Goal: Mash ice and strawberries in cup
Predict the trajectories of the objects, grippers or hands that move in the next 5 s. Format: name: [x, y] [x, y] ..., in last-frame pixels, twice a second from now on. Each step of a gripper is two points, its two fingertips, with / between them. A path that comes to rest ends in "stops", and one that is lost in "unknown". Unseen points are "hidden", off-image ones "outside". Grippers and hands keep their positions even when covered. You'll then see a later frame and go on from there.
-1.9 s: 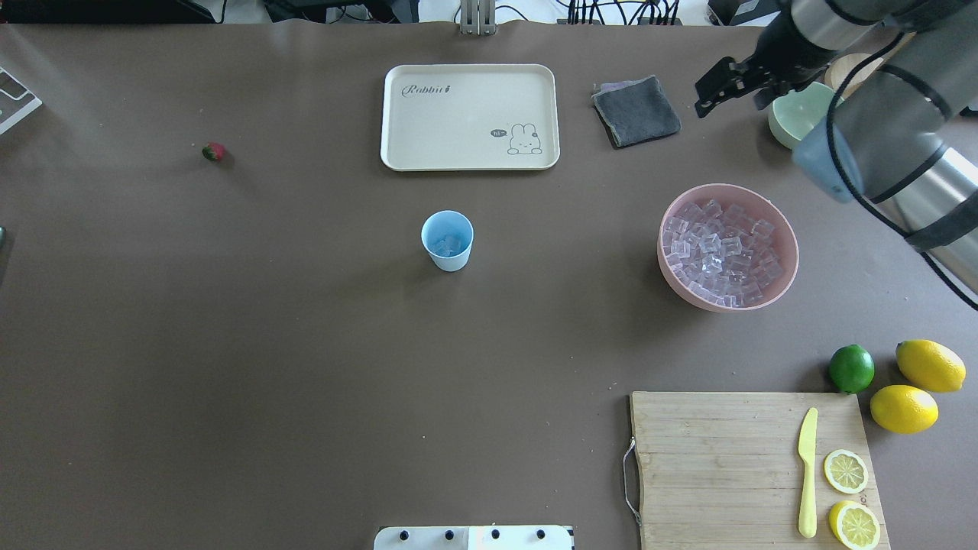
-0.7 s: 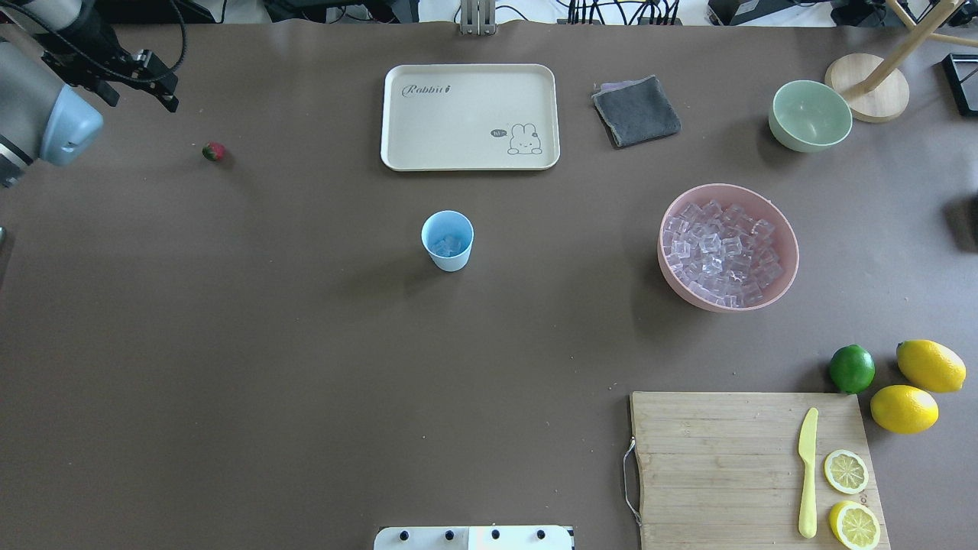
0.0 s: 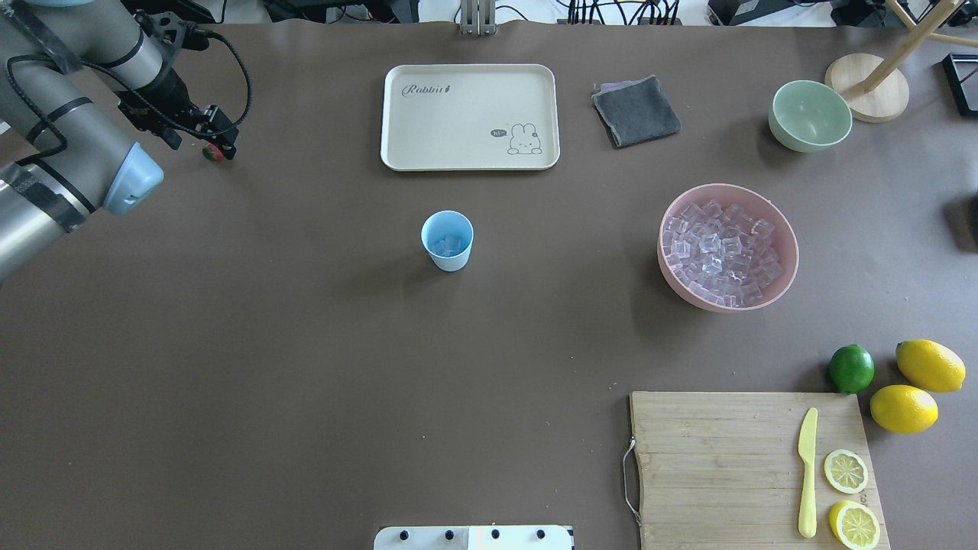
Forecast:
robot's left gripper: [178, 145]/[229, 156] [172, 144]/[222, 156] [168, 127]/[220, 140] [167, 129]/[220, 138] [173, 135]/[225, 143] [189, 152]/[228, 160] [200, 155]/[222, 160] [216, 140]/[233, 144] [285, 126]/[304, 127] [383, 176]/[402, 173] [437, 219]/[457, 216]

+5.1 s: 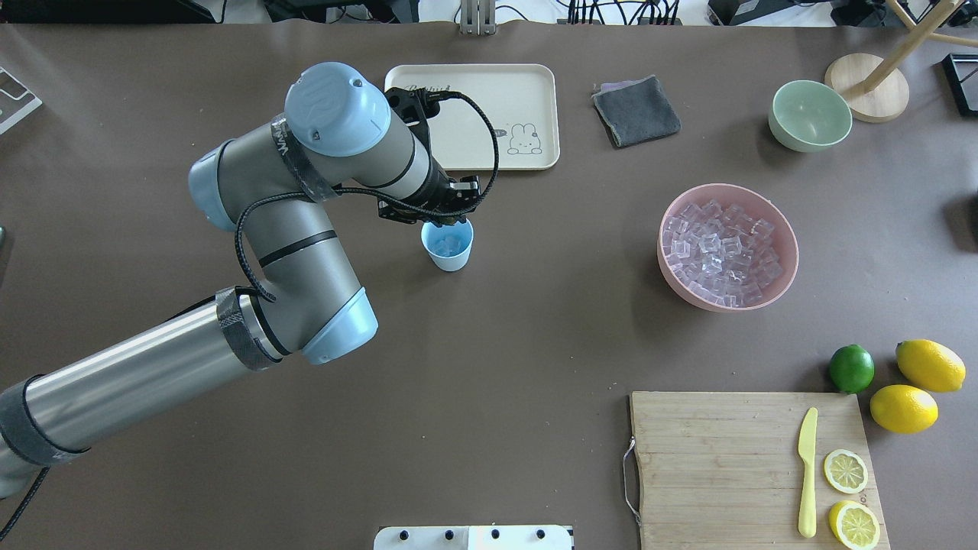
steel muddler with black tip: hidden hidden hidden hidden hidden hidden hidden hidden hidden [3, 260] [76, 211]
robot's left gripper: [441, 222]/[461, 219] [439, 226]/[462, 222] [361, 219]/[418, 208] [166, 166]/[221, 167] outside/[41, 154] outside outside/[2, 241] outside/[8, 256] outside/[3, 259] outside/[3, 254] [66, 159]/[81, 163]

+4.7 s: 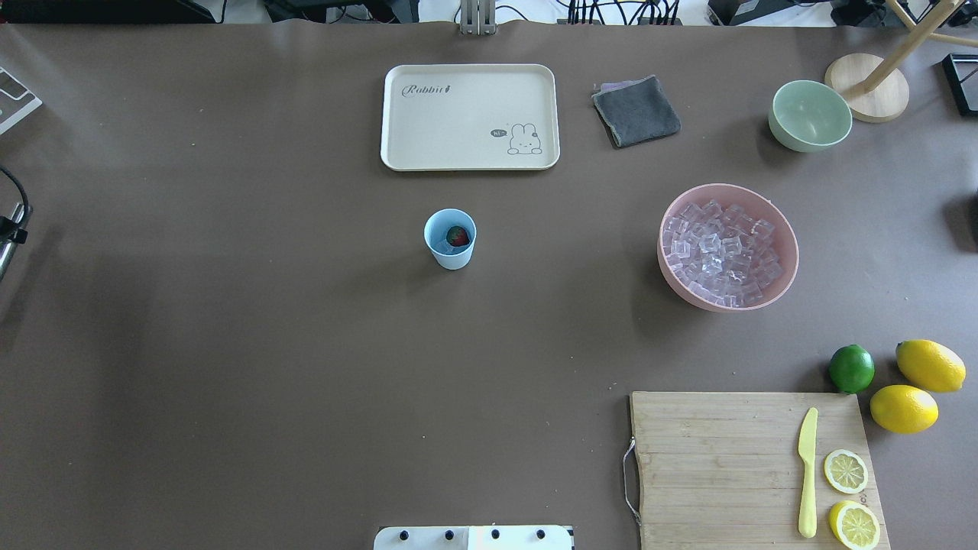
steel muddler with black tip: [3, 260] [126, 178] [250, 95] [348, 62] [409, 83] [439, 109] [445, 122] [448, 136] [445, 152] [442, 168] [441, 180]
robot's left gripper: [6, 230]/[22, 232] [105, 100]/[120, 102] [236, 16]/[254, 19] [347, 9]/[367, 12] [413, 45]/[432, 49] [433, 75]/[453, 79] [437, 87]/[456, 90] [441, 106]/[461, 109] [426, 132]/[446, 136] [427, 144]/[447, 147] [434, 148]/[455, 151]

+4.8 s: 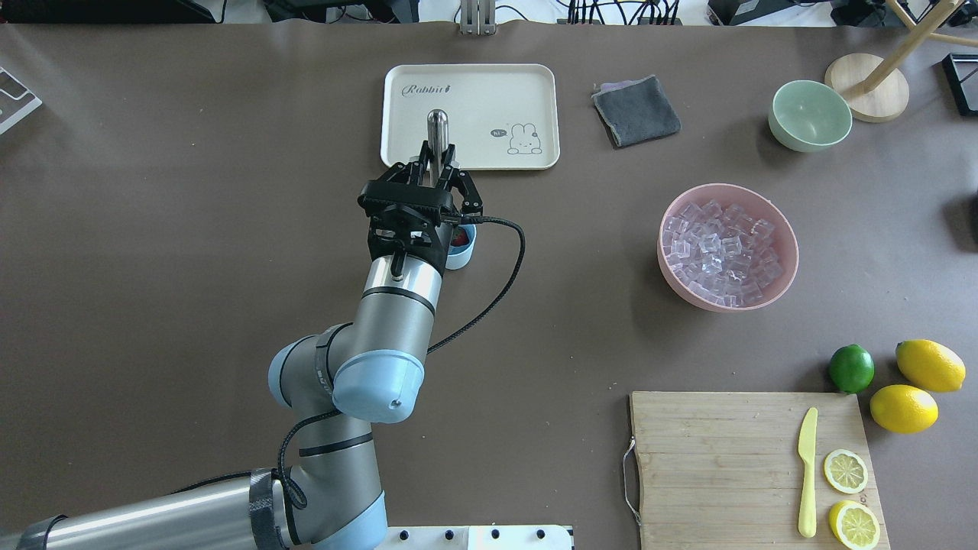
steel muddler with black tip: [440, 179] [444, 183] [448, 187] [446, 195] [451, 166] [451, 165] [445, 182] [443, 191] [418, 147] [388, 90] [242, 70]
robot's left gripper: [430, 145]/[451, 148] [439, 154]/[459, 157] [439, 158]/[459, 161] [437, 168]/[457, 171] [444, 131]/[465, 134] [444, 130]/[465, 134] [438, 150]/[458, 153] [436, 165]/[456, 168] [434, 106]/[455, 109] [385, 34]/[404, 35] [234, 7]/[251, 5]

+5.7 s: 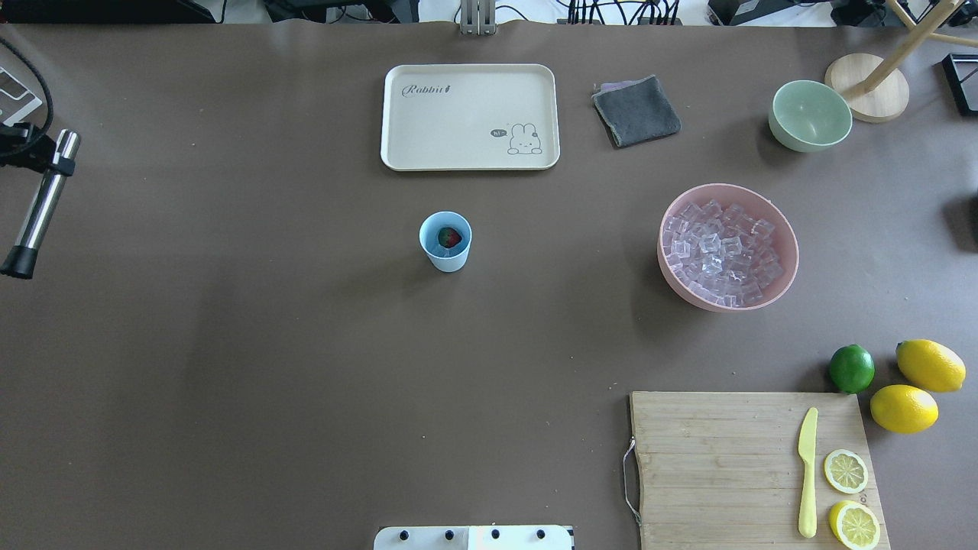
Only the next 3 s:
steel muddler with black tip: [41, 205] hidden hidden hidden [0, 281] stops
robot's left gripper: [55, 167]/[70, 166] outside outside outside outside outside outside

